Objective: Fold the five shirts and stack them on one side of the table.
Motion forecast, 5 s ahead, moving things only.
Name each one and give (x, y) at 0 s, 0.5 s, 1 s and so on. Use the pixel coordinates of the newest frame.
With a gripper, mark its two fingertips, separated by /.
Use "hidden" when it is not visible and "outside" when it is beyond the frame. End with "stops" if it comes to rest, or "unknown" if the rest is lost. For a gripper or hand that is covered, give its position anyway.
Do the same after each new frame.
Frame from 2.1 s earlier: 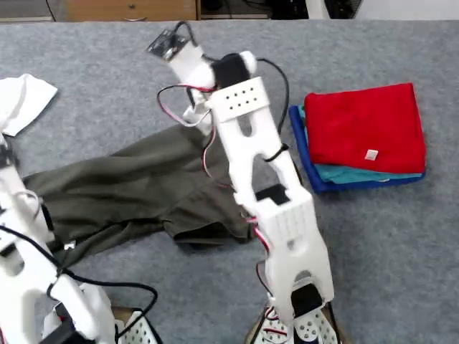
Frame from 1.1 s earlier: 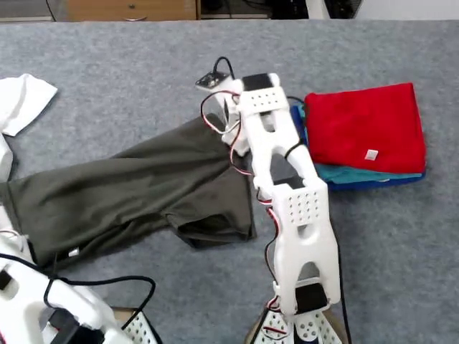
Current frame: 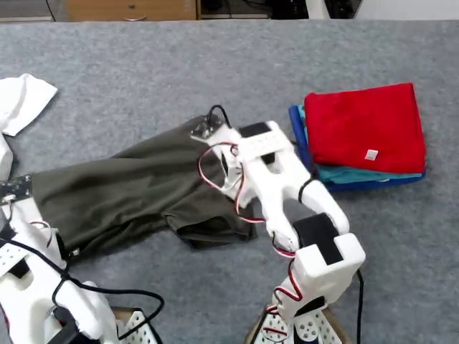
left gripper: (66, 257)/(59, 259) (57, 259)/(49, 261) (45, 233)/(34, 237) (34, 203)/(23, 208) (33, 197)/(27, 201) (22, 202)/(16, 206) (27, 196)/(20, 200) (30, 187)/(22, 192) (28, 192)/(19, 196) (45, 225)/(36, 229) (57, 246)/(46, 249)
right gripper: (228, 195)/(237, 191) (244, 195)/(253, 191) (232, 170)/(241, 167) (213, 143)/(222, 139) (210, 140)/(218, 136) (223, 133)/(231, 129) (216, 128)/(224, 124) (218, 127)/(225, 123) (228, 132)/(236, 128) (232, 156)/(241, 151) (233, 207)/(242, 199)

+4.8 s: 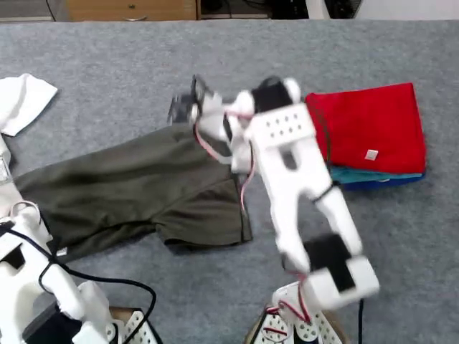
olive green shirt: (138, 189) (138, 189) (138, 189) (138, 189) (138, 189) (138, 189) (137, 189) (135, 188) (130, 186) (126, 183) (126, 183)
right gripper: (234, 171)/(244, 165) (231, 261)/(240, 251) (204, 259)/(221, 249) (196, 257)/(216, 244) (196, 255)/(213, 242) (198, 251)/(208, 243) (200, 249)/(205, 243) (195, 233)/(200, 227) (182, 198)/(188, 192) (170, 179)/(176, 173) (171, 174)/(179, 167)

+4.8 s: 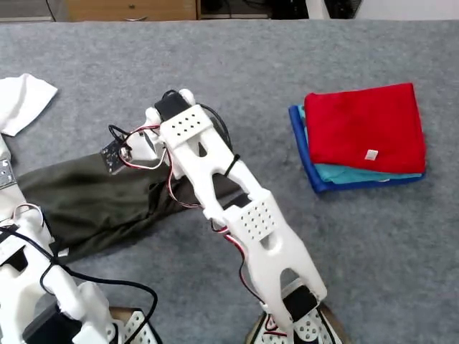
left gripper: (57, 248)/(47, 251) (57, 248)/(47, 251) (57, 248)/(47, 251) (57, 248)/(47, 251) (51, 246)/(41, 250) (37, 242)/(26, 249) (22, 238)/(10, 248) (17, 233)/(6, 245) (21, 224)/(10, 238) (23, 221)/(12, 236) (17, 226)/(9, 240)
right gripper: (169, 179)/(176, 173) (172, 166)/(184, 159) (167, 166)/(181, 159) (155, 172)/(169, 164) (159, 163)/(173, 155) (174, 166)/(188, 158) (189, 168)/(203, 161) (197, 173)/(211, 165) stops

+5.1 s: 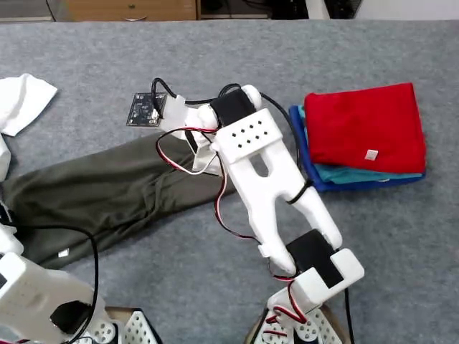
olive green shirt: (120, 186) (120, 186) (121, 186) (122, 186) (140, 181) (163, 174) (171, 170) stops
left gripper: (16, 228)/(9, 241) (17, 233)/(11, 238) (17, 226)/(11, 230) (17, 219)/(11, 223) (69, 199)/(62, 202) (124, 166)/(117, 167) (177, 152)/(170, 152) (211, 148)/(204, 147) (222, 143)/(214, 142) (227, 141)/(211, 139) (124, 129)/(109, 133)
right gripper: (199, 173)/(214, 166) (199, 173)/(214, 166) (203, 169)/(217, 161) (207, 164)/(220, 155) (209, 159)/(223, 149) (255, 153)/(270, 147) (266, 152)/(281, 146) (267, 152)/(282, 147) (267, 153)/(282, 147) (267, 153)/(282, 147) (241, 161)/(255, 154)

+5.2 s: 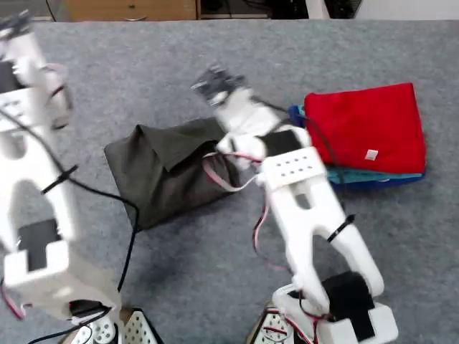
left gripper: (72, 123)/(59, 130) (39, 208)/(29, 214) (59, 222)/(48, 231) (69, 235)/(60, 241) (72, 230)/(63, 237) (108, 184)/(94, 192) (119, 164)/(107, 172) (116, 156)/(103, 164) (112, 149)/(95, 158) (108, 143)/(88, 152) (114, 149)/(96, 157)
right gripper: (227, 165)/(242, 158) (168, 192)/(180, 183) (160, 168)/(172, 161) (190, 124)/(200, 117) (202, 109)/(213, 103) (231, 104)/(244, 99) (216, 156)/(229, 150) (219, 178)/(233, 172) (230, 188)/(245, 182) (240, 198)/(257, 193) (224, 200)/(242, 196)

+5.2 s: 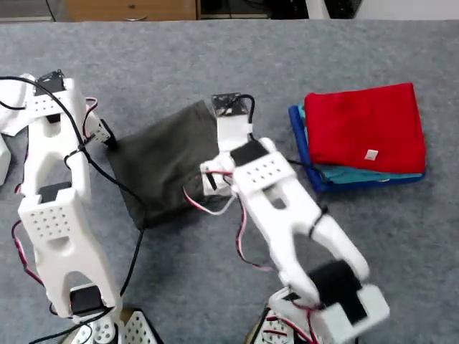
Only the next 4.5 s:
olive green shirt: (173, 165) (173, 165) (174, 163) (174, 163) (185, 157) (234, 133) (282, 108) (326, 92) (348, 105) (366, 116)
left gripper: (116, 150)/(100, 158) (118, 150)/(105, 158) (123, 146)/(112, 154) (122, 144)/(116, 148) (133, 137)/(127, 142) (178, 115)/(171, 119) (222, 93)/(216, 96) (263, 77)/(256, 81) (286, 88)/(280, 93) (304, 97)/(298, 102)
right gripper: (211, 196)/(229, 193) (204, 183)/(223, 182) (201, 177)/(215, 176) (203, 176)/(211, 174) (215, 170)/(223, 168) (267, 149)/(274, 146) (318, 127)/(324, 124) (362, 113)/(368, 108) (381, 124)/(387, 120) (397, 133)/(402, 129)

